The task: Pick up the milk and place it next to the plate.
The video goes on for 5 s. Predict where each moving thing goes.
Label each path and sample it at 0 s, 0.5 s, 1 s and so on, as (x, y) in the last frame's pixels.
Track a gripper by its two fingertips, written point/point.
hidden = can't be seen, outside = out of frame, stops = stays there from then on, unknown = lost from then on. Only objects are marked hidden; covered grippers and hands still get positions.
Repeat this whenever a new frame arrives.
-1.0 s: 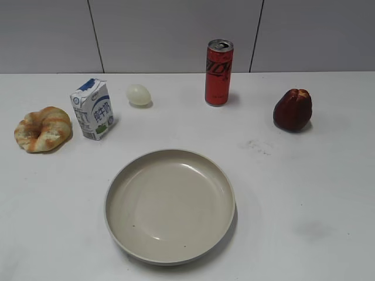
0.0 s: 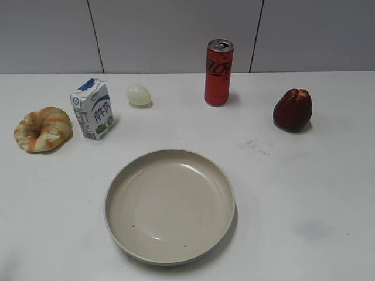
white and blue milk carton: (93, 109) (93, 109) (93, 109) (93, 109) (92, 108) (119, 113) (145, 118) (167, 122) (167, 127) stops
robot's left gripper: outside outside/(8, 57) (59, 77)/(88, 86) (77, 104)/(102, 112) (85, 110)/(97, 113) (95, 91)/(107, 95) (150, 96)/(157, 105) (164, 119)/(168, 129) (162, 118)/(169, 136) (111, 47)/(125, 68) outside

